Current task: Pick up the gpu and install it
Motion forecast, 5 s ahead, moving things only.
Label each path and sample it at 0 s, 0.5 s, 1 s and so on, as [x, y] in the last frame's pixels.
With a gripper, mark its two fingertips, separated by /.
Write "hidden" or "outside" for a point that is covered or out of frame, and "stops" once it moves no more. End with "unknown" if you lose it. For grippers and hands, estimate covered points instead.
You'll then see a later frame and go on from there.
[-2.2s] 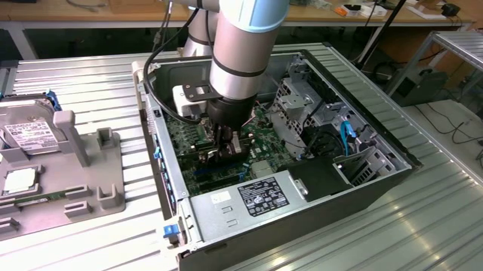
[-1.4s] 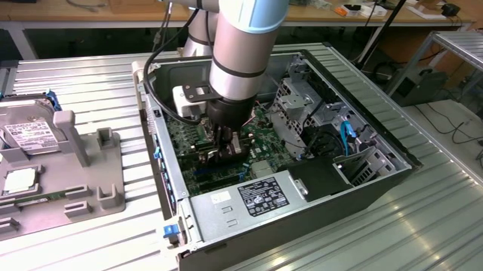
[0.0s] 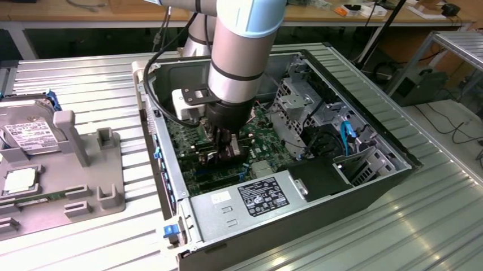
gripper: [215, 154]/[218, 160] [215, 154]/[218, 161] [214, 149]/[220, 164] [215, 141]/[221, 158] [215, 139]/[221, 156] [218, 147]/[218, 148] [218, 148]/[218, 148] [218, 148]/[218, 148] [218, 148]/[218, 148] [218, 145]/[218, 146] [212, 145]/[212, 145]

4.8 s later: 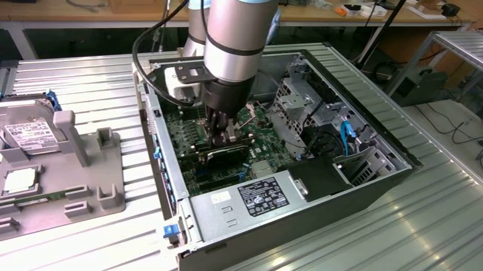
gripper: [215, 145]/[215, 145] [207, 144]/[207, 144] [198, 143]/[198, 143] [189, 143]/[189, 143] [183, 143]/[184, 143] [180, 142]/[180, 142] [179, 141]/[180, 141] [174, 144]/[174, 145] stops

